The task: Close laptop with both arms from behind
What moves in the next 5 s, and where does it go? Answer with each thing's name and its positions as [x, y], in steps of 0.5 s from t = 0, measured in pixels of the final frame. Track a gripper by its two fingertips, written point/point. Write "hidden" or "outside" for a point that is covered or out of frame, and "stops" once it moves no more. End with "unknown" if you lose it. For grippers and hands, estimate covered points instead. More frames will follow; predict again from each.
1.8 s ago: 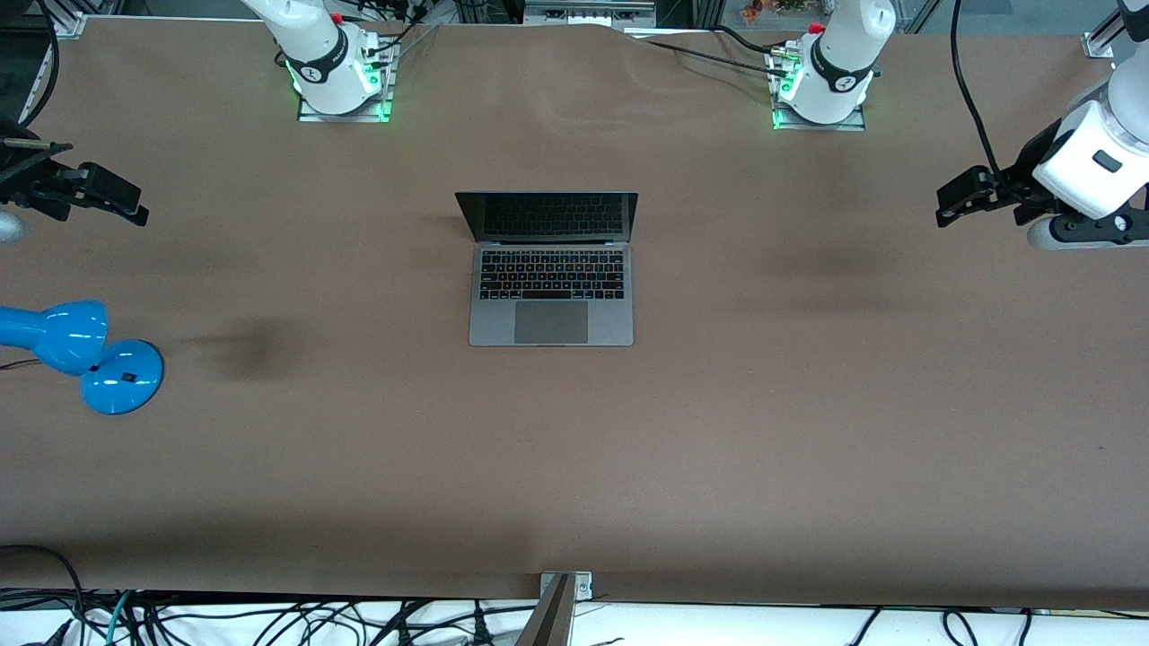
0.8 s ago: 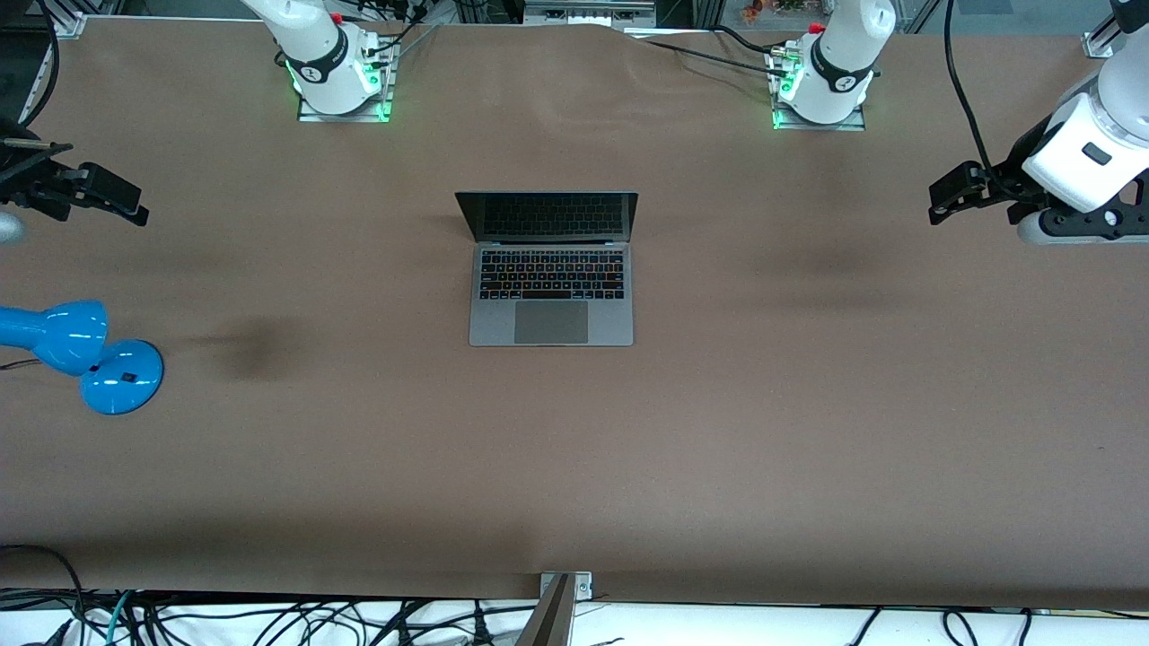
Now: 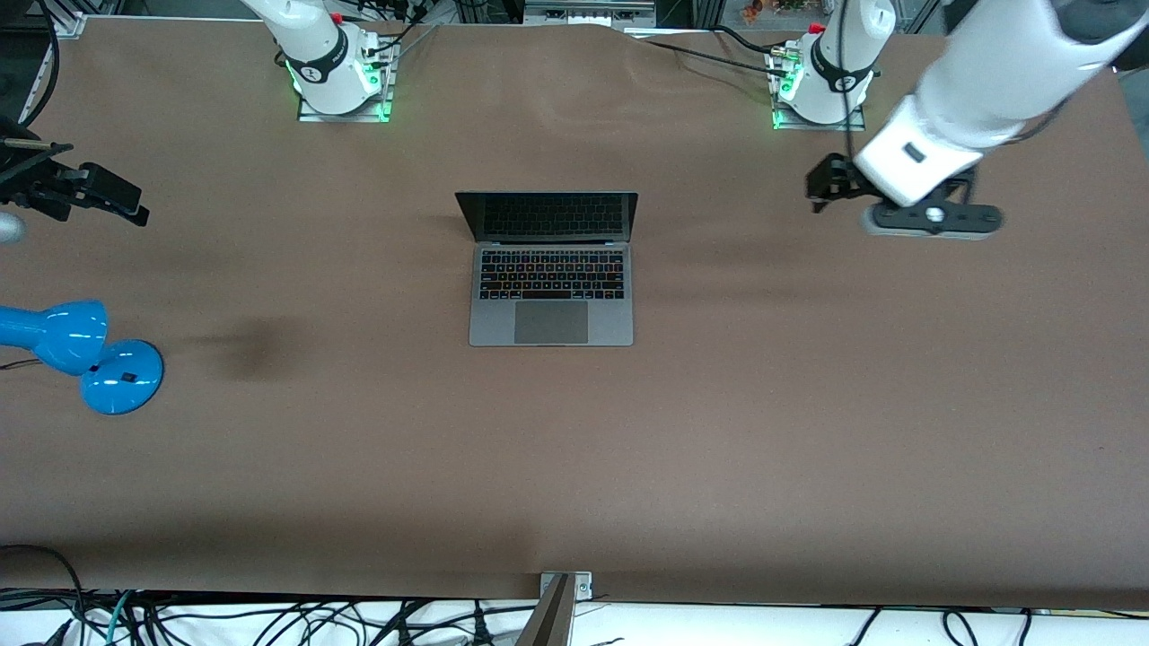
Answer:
grey laptop: [549, 269] [549, 269] [549, 269] [549, 269] [549, 269] [549, 269] [549, 269] [549, 271] [550, 277] [551, 288] [551, 294]
robot's left gripper: [816, 206]/[885, 209] [690, 186]/[753, 193] [623, 149]/[682, 152] [599, 121]/[649, 120] [620, 124]/[625, 123] [615, 145]/[615, 145] [608, 161]/[609, 161] [602, 186]/[603, 186] [608, 198]/[609, 198] [609, 220]/[610, 220] [613, 239]/[613, 238]
robot's right gripper: [70, 214]/[142, 219] [71, 214]/[144, 219] [98, 215]/[165, 217] [199, 197]/[261, 190] [354, 184]/[413, 184] [427, 157]/[463, 154] [462, 151]/[463, 151] [477, 164]/[478, 164] [474, 190]/[474, 190] [473, 215]/[473, 215] [475, 240]/[476, 240]

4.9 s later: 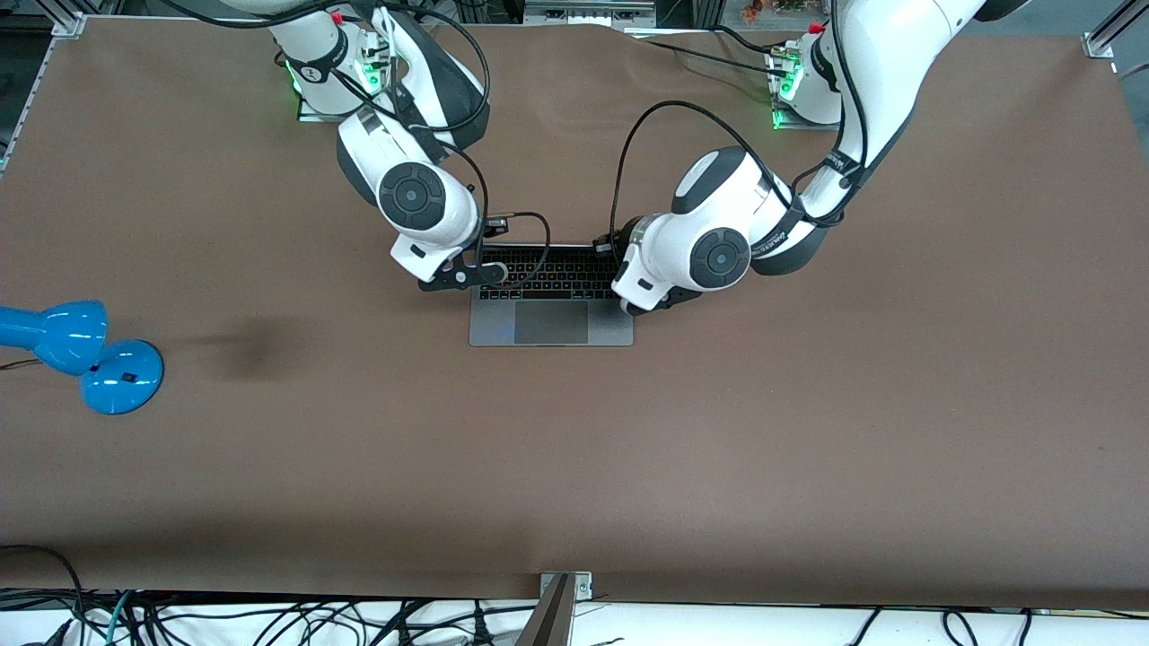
robot's left gripper: [612, 235]/[612, 235] [614, 251]/[615, 251] [616, 265]/[616, 264] [620, 282]/[620, 282] [620, 299]/[620, 298] [620, 306]/[620, 306] [623, 316]/[645, 307] [660, 299]/[710, 284] [714, 254]/[773, 248] [781, 221]/[845, 221] [781, 221]/[845, 221]
robot's right gripper: [475, 236]/[475, 236] [474, 257]/[474, 257] [480, 281]/[481, 281] [481, 296]/[481, 296] [479, 308]/[479, 308] [484, 319]/[484, 319] [468, 333]/[485, 331] [356, 321]/[409, 317] [210, 297]/[268, 291] [102, 264]/[168, 257] [59, 204]/[136, 199]

